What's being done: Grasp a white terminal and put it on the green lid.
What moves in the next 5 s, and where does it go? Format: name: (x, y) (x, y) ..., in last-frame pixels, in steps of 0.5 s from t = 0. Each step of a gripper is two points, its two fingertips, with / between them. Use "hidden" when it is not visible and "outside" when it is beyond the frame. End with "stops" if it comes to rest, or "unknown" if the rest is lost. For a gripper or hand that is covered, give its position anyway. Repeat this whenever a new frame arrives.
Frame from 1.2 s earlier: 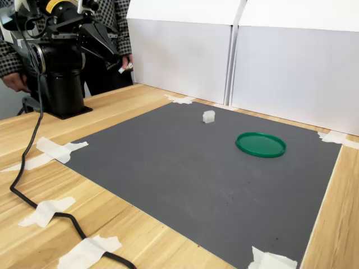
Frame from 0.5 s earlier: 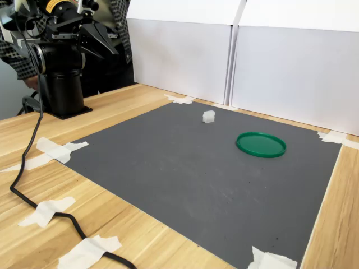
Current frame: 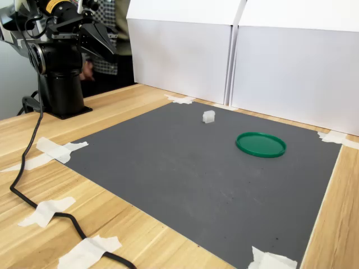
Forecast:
gripper: (115, 60)/(115, 60) (120, 57)/(120, 57) (135, 49)/(135, 49) (156, 32)/(156, 32) (169, 42)/(174, 44) (185, 28)/(205, 26) (197, 52)/(218, 56) (199, 78)/(220, 85) (203, 88)/(223, 97) (202, 97)/(222, 107) (197, 109)/(217, 119)

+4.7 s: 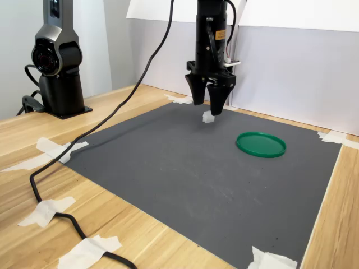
white terminal: (209, 117) (209, 117) (209, 117) (205, 115) (225, 79) (254, 90) (259, 120) (255, 135) (254, 137) stops
gripper: (198, 104)/(216, 115) (199, 111)/(219, 121) (202, 115)/(215, 123) (204, 117)/(206, 119) (218, 81)/(221, 82) (258, 83)/(261, 83) (256, 124)/(259, 126) (254, 128)/(265, 134) (276, 91)/(297, 92) (265, 8)/(265, 6) outside

